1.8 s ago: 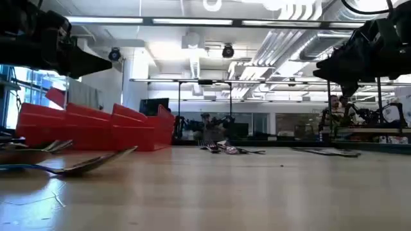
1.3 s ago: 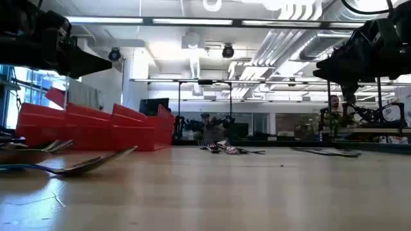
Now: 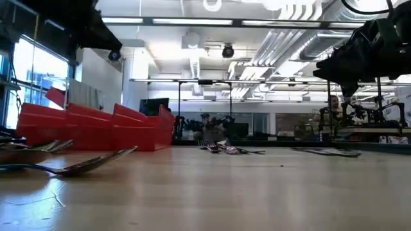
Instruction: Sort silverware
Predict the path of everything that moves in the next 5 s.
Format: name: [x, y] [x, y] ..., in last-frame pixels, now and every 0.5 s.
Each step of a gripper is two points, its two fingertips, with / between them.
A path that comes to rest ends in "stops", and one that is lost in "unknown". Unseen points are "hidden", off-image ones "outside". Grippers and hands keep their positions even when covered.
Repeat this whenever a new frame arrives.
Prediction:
metal spoon: [33, 148] [33, 148] [33, 148] [34, 148] [39, 138] [63, 88] [78, 65] [85, 87] [91, 106] hidden hidden
left gripper: [119, 47]/[122, 46] [65, 90]/[73, 89] [10, 109]/[24, 110] [0, 141]/[5, 143] [11, 140]/[17, 141] [58, 86]/[63, 87] [87, 62]/[91, 62] [90, 87]/[93, 87] [93, 101]/[97, 101] [93, 90]/[100, 89] [94, 78]/[102, 77]

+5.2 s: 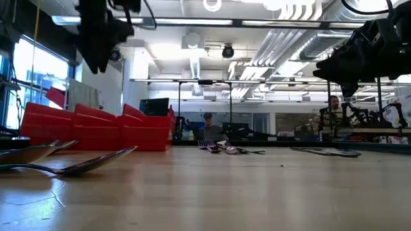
metal spoon: [35, 150] [35, 150] [35, 150] [32, 138] [42, 128] [60, 122] [79, 117] hidden hidden hidden hidden
metal spoon: [23, 153] [23, 153] [23, 153] [25, 152] [28, 153] [31, 154] [34, 154] stops
metal spoon: [19, 156] [19, 156] [19, 156] [21, 161] [24, 163] [27, 162] [30, 161] stops
red three-compartment bin: [98, 129] [99, 129] [100, 129] [100, 129] [100, 129] [100, 129] [100, 129] [103, 129] [107, 129] stops
left gripper: [94, 73]/[103, 73] [27, 102]/[38, 102] [0, 141]/[6, 143] [0, 142]/[4, 143] [17, 130]/[21, 131] [45, 124]/[50, 125] [73, 119]/[78, 119] [85, 100]/[92, 100] [94, 79]/[103, 78] [91, 66]/[101, 65] [41, 86]/[45, 88]
right gripper: [313, 73]/[316, 65] [313, 73]/[316, 65] [313, 73]/[316, 65] [313, 73]/[316, 65] [313, 73]/[316, 65] [313, 73]/[316, 65] [313, 73]/[316, 65] [313, 68]/[316, 59] [312, 62]/[316, 51] [308, 55]/[313, 43] [290, 48]/[297, 35]

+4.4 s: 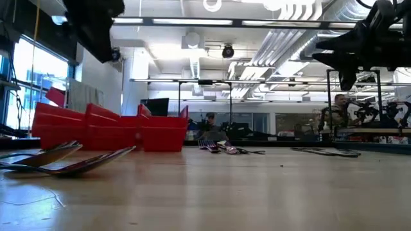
metal spoon: [35, 155] [35, 155] [35, 155] [37, 147] [39, 139] [51, 98] [89, 71] [94, 110] hidden hidden hidden
metal spoon: [31, 160] [31, 160] [31, 160] [27, 161] [24, 161] [23, 164] [27, 162] stops
left gripper: [101, 62]/[112, 60] [51, 82]/[56, 83] [0, 103]/[0, 106] [5, 116]/[9, 118] [10, 130]/[19, 131] [37, 97]/[46, 98] [92, 70]/[97, 70] [96, 109]/[100, 109] outside outside outside
right gripper: [312, 56]/[316, 45] [293, 49]/[300, 36] [275, 42]/[284, 28] [259, 52]/[268, 38] [244, 62]/[252, 48] [235, 80]/[242, 68] [236, 83]/[243, 71] [240, 87]/[248, 75] [240, 88]/[249, 76] stops

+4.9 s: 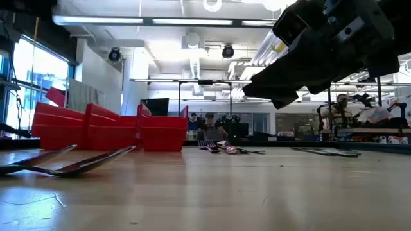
metal spoon: [27, 162] [28, 161] [29, 161] [30, 160] [67, 106] [104, 52] [112, 49] [104, 94] [92, 114] hidden hidden
left gripper: outside outside outside outside outside [120, 30]/[126, 29] [114, 49]/[119, 48] [101, 95]/[105, 95] [88, 115]/[94, 115] outside outside
right gripper: [242, 90]/[251, 78] [243, 92]/[252, 80] [243, 93]/[252, 82] [244, 95]/[252, 84] [244, 96]/[253, 85] [245, 98]/[253, 87] [246, 100]/[254, 88] [247, 103]/[255, 91] [248, 105]/[257, 93] stops

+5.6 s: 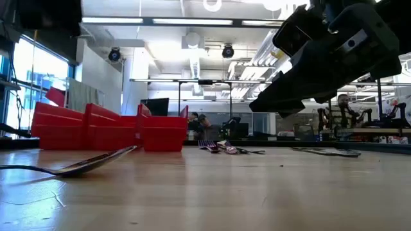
metal spoon: [64, 167] [64, 167] [64, 167] [64, 167] [72, 138] [112, 27] [122, 58] [94, 86] hidden hidden hidden
left gripper: outside outside [0, 113]/[2, 118] [0, 160]/[10, 162] [24, 145]/[30, 146] [124, 25]/[129, 25] [125, 55]/[129, 55] [95, 88]/[99, 88] [99, 86]/[104, 87] [103, 85]/[108, 86] [105, 67]/[112, 66]
right gripper: [249, 107]/[259, 95] [249, 107]/[259, 95] [249, 107]/[259, 95] [251, 108]/[260, 97] [252, 110]/[262, 99] [252, 111]/[262, 100] [253, 112]/[263, 101] [256, 117]/[268, 103] [257, 118]/[266, 105] [257, 119]/[264, 106] [233, 105]/[239, 97]

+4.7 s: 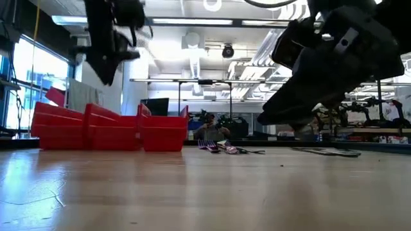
metal fork: [239, 150] [239, 150] [239, 150] [236, 150] [237, 150] [243, 150] [248, 150] stops
metal fork: [228, 148] [228, 148] [228, 148] [226, 148] [232, 148] [242, 148] [253, 148] [250, 132] [240, 108] hidden hidden
metal fork: [213, 147] [213, 147] [213, 147] [212, 147] [214, 148] [218, 148] [222, 148] [220, 148] [216, 148] stops
left gripper: [105, 85]/[110, 85] [106, 55]/[113, 53] [101, 40]/[107, 37] [96, 40]/[101, 37] [95, 41]/[101, 38] [94, 42]/[100, 38] [94, 43]/[100, 39] [96, 40]/[102, 36] [112, 35]/[118, 29] [146, 24]/[152, 18] [168, 9]/[174, 8]
right gripper: [257, 120]/[263, 107] [216, 95]/[224, 90] [211, 112]/[221, 112] [219, 143]/[228, 143] [224, 149]/[233, 149] [233, 149]/[243, 149] [243, 148]/[254, 148] [240, 133]/[247, 133] [212, 65]/[216, 65] [187, 0]/[191, 0] outside

